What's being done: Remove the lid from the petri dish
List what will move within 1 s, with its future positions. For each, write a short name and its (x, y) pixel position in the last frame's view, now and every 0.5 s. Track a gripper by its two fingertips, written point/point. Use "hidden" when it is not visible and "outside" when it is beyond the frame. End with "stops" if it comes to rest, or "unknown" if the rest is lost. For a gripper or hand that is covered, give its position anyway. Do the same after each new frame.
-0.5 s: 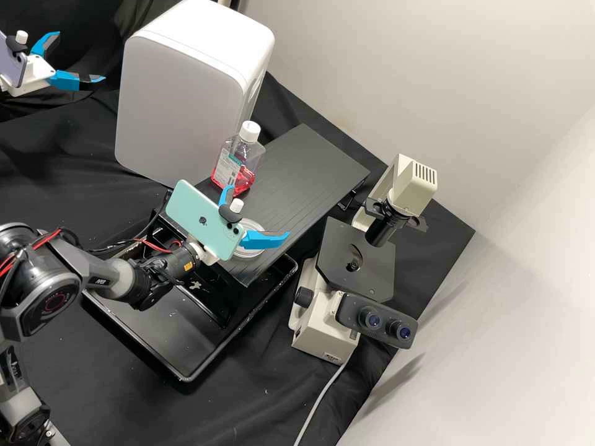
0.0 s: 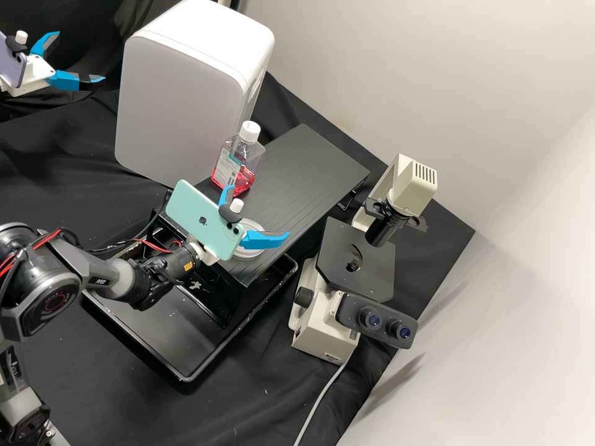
left gripper: (59, 33)/(105, 78) (75, 65)/(114, 112) (85, 122)/(107, 176)

